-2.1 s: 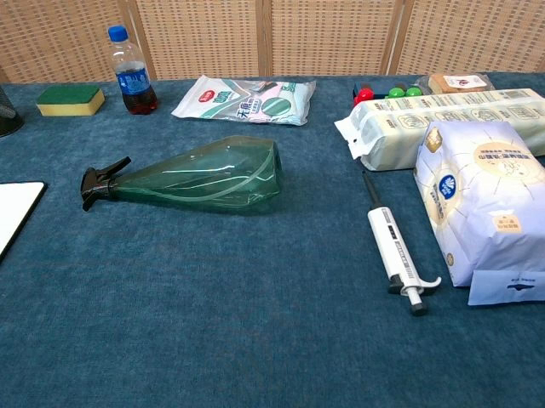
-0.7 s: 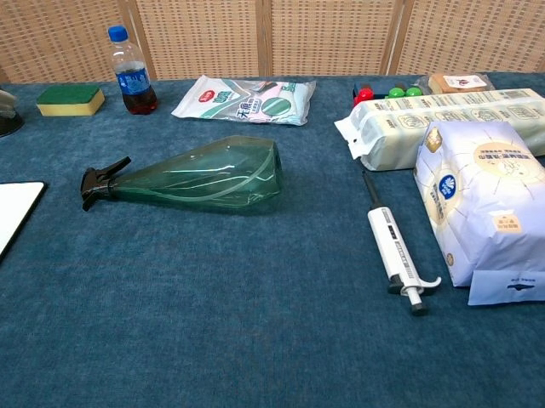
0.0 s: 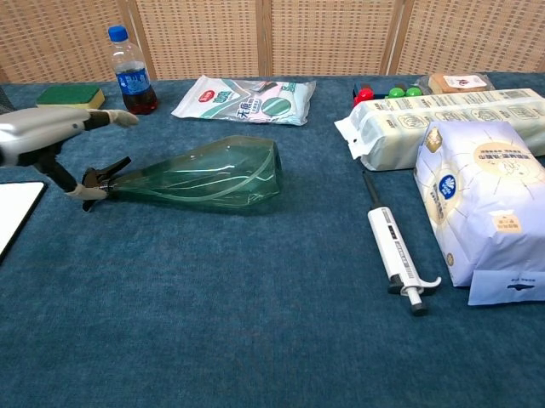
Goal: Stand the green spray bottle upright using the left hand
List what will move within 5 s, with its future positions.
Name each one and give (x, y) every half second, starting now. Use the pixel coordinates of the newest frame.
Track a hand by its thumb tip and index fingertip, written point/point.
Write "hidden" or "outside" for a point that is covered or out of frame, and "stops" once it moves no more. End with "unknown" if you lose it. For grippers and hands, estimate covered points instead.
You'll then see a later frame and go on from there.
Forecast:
green spray bottle: (203, 175) (213, 173) (249, 161) (247, 164) (246, 166) (246, 166) (246, 166) (206, 170) (147, 178) (95, 172) (75, 164)
left robot hand: (106, 195)/(138, 121) (143, 190)/(175, 122) (187, 157)/(213, 92) (163, 145)/(195, 77) (162, 156)/(224, 82) (261, 179)/(330, 110) (293, 204)/(358, 146) (248, 222)/(317, 172) (166, 245)/(246, 197) (82, 248)/(166, 198) (50, 222)/(129, 170)

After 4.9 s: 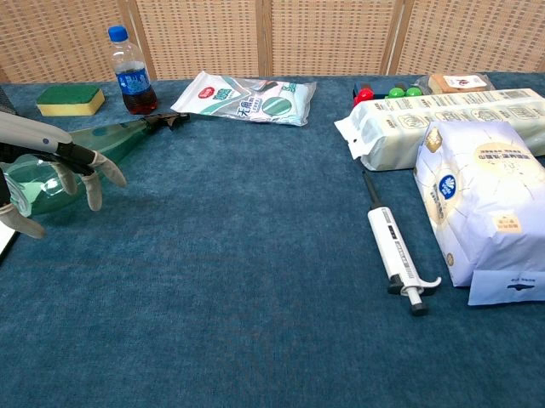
green spray bottle: (75, 164) (73, 164) (73, 164) (73, 164) (73, 164) (73, 164) (73, 167) (77, 166) (90, 161) (101, 173) (105, 192)
left robot hand: (43, 235)/(124, 184) (77, 172)/(146, 111) (54, 104)/(91, 70) (29, 113)/(54, 81) (49, 141)/(60, 109) (82, 159)/(84, 128) (88, 168)/(93, 130) (85, 174)/(101, 131) (79, 172)/(114, 130) (73, 188)/(125, 142) (66, 199)/(128, 151)

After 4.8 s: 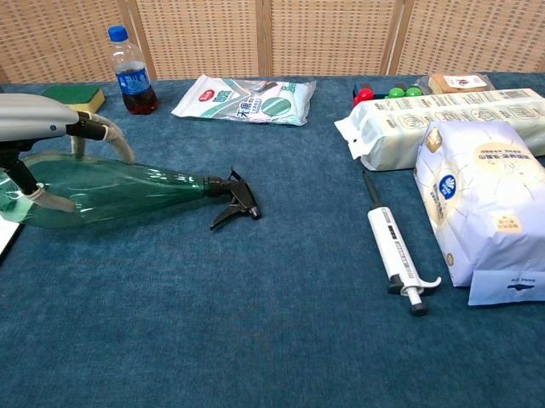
green spray bottle: (107, 191) (102, 193) (102, 193) (102, 193) (102, 193) (102, 193) (102, 193) (102, 187) (112, 156) (116, 117) (133, 93)
left robot hand: (75, 208)/(133, 162) (52, 186)/(122, 134) (65, 139)/(118, 85) (115, 150)/(154, 97) (144, 198)/(191, 155) (146, 217)/(190, 177) (146, 223)/(182, 190) (146, 215)/(178, 184) (153, 155)/(169, 111) (140, 79)/(143, 35) (135, 32)/(129, 0)

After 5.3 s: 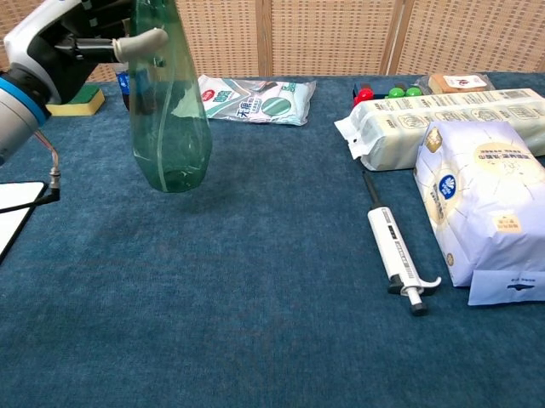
green spray bottle: (168, 95) (197, 107) (201, 127) (195, 139) (189, 141) (186, 143) (195, 146) stops
left robot hand: (167, 35)/(149, 0) (202, 70)/(177, 10) (204, 95)/(183, 43) (189, 91)/(173, 50) (181, 88)/(175, 53) (158, 75)/(175, 49) (118, 57)/(153, 34) (56, 45)/(110, 27) (0, 38)/(56, 19) outside outside

